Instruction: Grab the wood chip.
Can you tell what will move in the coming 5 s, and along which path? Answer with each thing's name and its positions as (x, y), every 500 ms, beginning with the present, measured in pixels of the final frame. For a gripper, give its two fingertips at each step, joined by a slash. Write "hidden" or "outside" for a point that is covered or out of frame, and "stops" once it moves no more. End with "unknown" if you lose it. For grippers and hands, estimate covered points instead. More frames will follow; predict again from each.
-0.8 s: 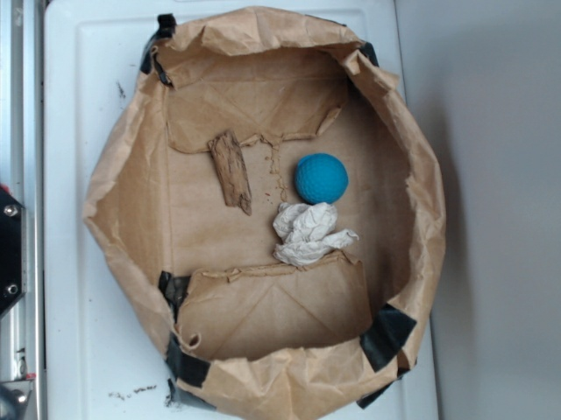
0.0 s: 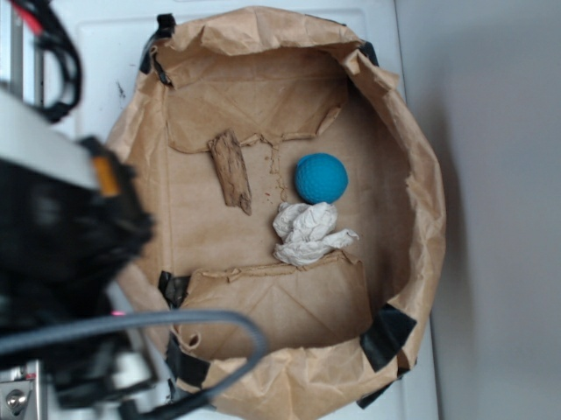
blue dimpled ball: (321, 178) (321, 178) (321, 178) (321, 178) (321, 178) (321, 178) (321, 178) (321, 178) (321, 178) (316, 179) (308, 176)
robot's right gripper: (82, 204)/(120, 323) (177, 208)/(238, 302) (187, 180)/(235, 280) (242, 63)/(223, 165) (242, 66)/(210, 166) (286, 97)/(233, 170) (270, 122)/(211, 179) (276, 156)/(219, 206) (275, 157)/(220, 208) (271, 163)/(216, 213) (264, 158)/(211, 208)

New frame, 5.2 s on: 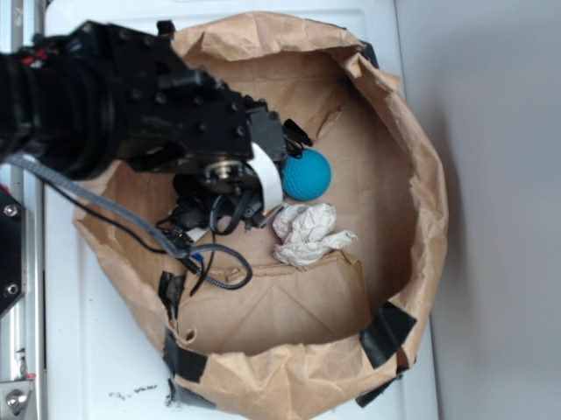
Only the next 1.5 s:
blue dimpled ball: (305, 174) (312, 176) (309, 179) (315, 181)
robot's right gripper: (265, 154)/(213, 205) (277, 148)/(237, 188) (270, 153)/(242, 183) (280, 158)/(254, 193)

